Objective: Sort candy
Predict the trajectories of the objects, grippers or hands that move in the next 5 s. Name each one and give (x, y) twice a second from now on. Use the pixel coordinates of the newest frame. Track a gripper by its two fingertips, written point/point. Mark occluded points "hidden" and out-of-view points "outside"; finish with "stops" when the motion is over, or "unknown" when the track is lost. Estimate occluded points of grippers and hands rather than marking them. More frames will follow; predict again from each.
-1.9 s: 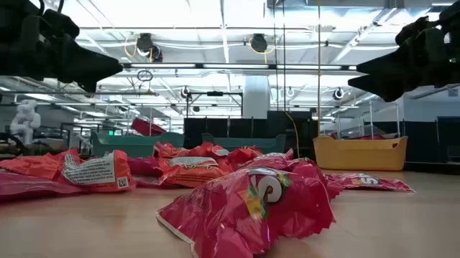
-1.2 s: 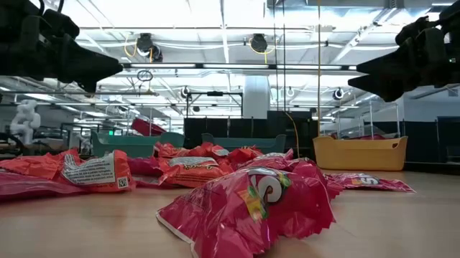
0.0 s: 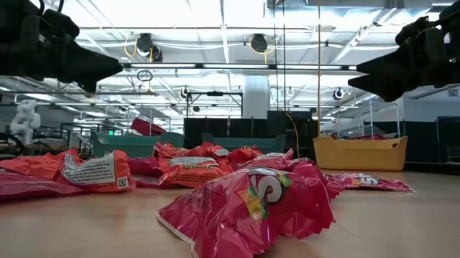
robot's right gripper: (356, 70)/(349, 83) (356, 70)/(349, 83) (356, 70)/(349, 83) (356, 70)/(349, 83) (356, 70)/(349, 83) (354, 59)/(348, 74) (352, 38)/(351, 55) (323, 50)/(328, 64) (282, 71)/(299, 81) (258, 104)/(284, 114) (238, 118)/(266, 128)

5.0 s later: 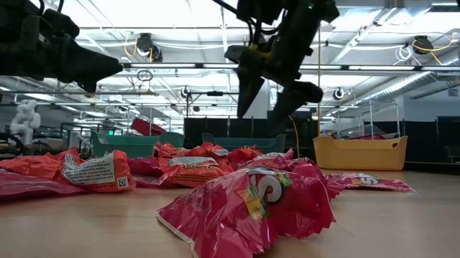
orange-red candy packet: (244, 155) (244, 155) (244, 155) (244, 155) (242, 153) (246, 133) (277, 94) (325, 113) (344, 125) hidden hidden
robot's right gripper: (238, 118)/(266, 128) (239, 139)/(261, 143) (243, 141)/(260, 145) (243, 149)/(256, 151) (250, 156)/(254, 157) (255, 122)/(255, 122) (284, 81)/(284, 81) (340, 110)/(340, 110) (353, 123)/(353, 123) (352, 123)/(358, 124) (348, 116)/(357, 118)

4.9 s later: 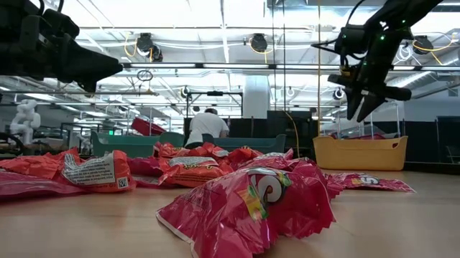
pink Skittles packet: (365, 182) (365, 182) (365, 182) (365, 182) (365, 182) (365, 182) (365, 182) (365, 182) (358, 177) (317, 118) (265, 54)
robot's right gripper: (349, 120)/(357, 122) (345, 92)/(354, 97) (336, 83)/(344, 89) (330, 85)/(339, 91) (326, 83)/(341, 93) (324, 80)/(334, 92) (331, 99)/(333, 110) (344, 143)/(331, 147) (346, 200)/(340, 197) (316, 107)/(317, 108) (261, 42)/(261, 43)

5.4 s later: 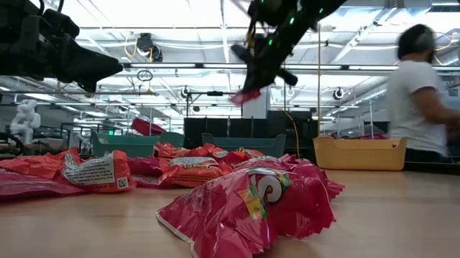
pink Skittles packet: (245, 96) (242, 130) hidden hidden hidden hidden hidden hidden hidden hidden hidden
robot's left gripper: (122, 69)/(117, 64) (121, 70)/(117, 62) (123, 68)/(119, 60) (124, 70)/(121, 61) (125, 79)/(126, 62) (112, 85)/(112, 72) (114, 81)/(121, 69) (133, 91)/(141, 82) (135, 124)/(134, 120) (137, 159)/(131, 165) (138, 177)/(128, 180)
robot's right gripper: (243, 95)/(246, 96) (243, 106)/(249, 108) (240, 105)/(252, 109) (240, 105)/(252, 109) (240, 105)/(252, 109) (247, 113)/(259, 118) (268, 114)/(280, 115) (314, 93)/(324, 103) (345, 73)/(348, 89) (352, 70)/(353, 87) (343, 71)/(348, 87)

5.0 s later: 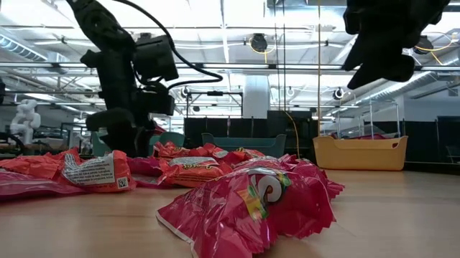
robot's left gripper: (138, 177)/(128, 180) (136, 141)/(134, 141) (143, 102)/(143, 102) (140, 111)/(141, 111) (139, 113)/(141, 114) (141, 106)/(144, 105) (145, 82)/(147, 78) (147, 75)/(148, 71) (148, 82)/(146, 77) (135, 69)/(132, 62) (135, 68)/(132, 62)
robot's right gripper: (343, 71)/(348, 87) (332, 70)/(339, 84) (329, 70)/(337, 83) (328, 68)/(337, 82) (327, 68)/(336, 82) (324, 63)/(331, 77) (292, 37)/(298, 51) (246, 66)/(253, 74) (213, 114)/(225, 118) (218, 165)/(231, 165) (225, 160)/(225, 160)

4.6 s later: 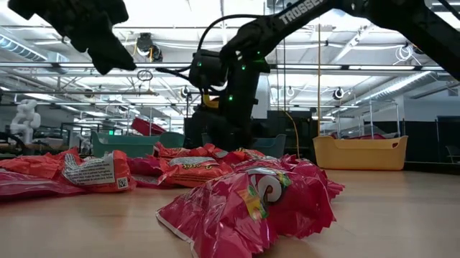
crimson candy packet: hidden hidden (234, 91) (252, 111) (254, 140) hidden hidden hidden hidden hidden hidden
robot's right gripper: (219, 169)/(232, 168) (226, 149)/(227, 149) (236, 86)/(236, 86) (254, 112)/(256, 112) (250, 119)/(258, 121) (253, 119)/(262, 122) (252, 119)/(261, 121) (253, 118)/(262, 120) (258, 83)/(266, 87) (270, 67)/(278, 70) (270, 87)/(279, 89)

